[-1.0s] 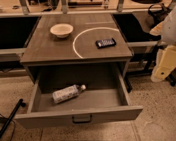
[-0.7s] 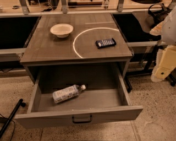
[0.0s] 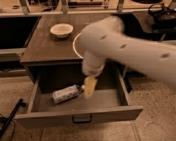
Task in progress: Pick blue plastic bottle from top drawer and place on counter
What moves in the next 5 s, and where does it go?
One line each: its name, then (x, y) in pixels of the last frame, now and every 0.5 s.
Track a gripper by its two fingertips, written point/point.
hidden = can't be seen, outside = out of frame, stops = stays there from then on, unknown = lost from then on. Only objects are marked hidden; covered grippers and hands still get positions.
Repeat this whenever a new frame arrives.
clear plastic bottle with blue-white label: (68, 94) (68, 94) (68, 94) (68, 94) (68, 94) (69, 94) (69, 94) (70, 93) (71, 88) (72, 82) (73, 77)
robot gripper with yellow fingers: (87, 98)/(90, 74) (67, 107)/(68, 84) (60, 107)/(60, 88) (60, 105)/(60, 90) (61, 102)/(60, 93) (61, 102)/(60, 93) (61, 102)/(60, 93) (61, 100)/(61, 90) (62, 96)/(61, 86) (62, 90)/(62, 80) (64, 85)/(64, 74)

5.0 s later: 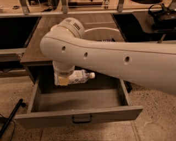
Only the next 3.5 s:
clear plastic bottle with blue-white label: (73, 77) (77, 59) (77, 46) (78, 39) (81, 39) (82, 39) (80, 42) (78, 42)
robot gripper with yellow fingers: (64, 85)/(64, 74) (68, 67)/(69, 56) (70, 52)/(72, 42) (70, 44)/(73, 34) (72, 42)/(75, 33) (73, 42)/(76, 33) (74, 45)/(78, 31) (75, 46)/(79, 29)

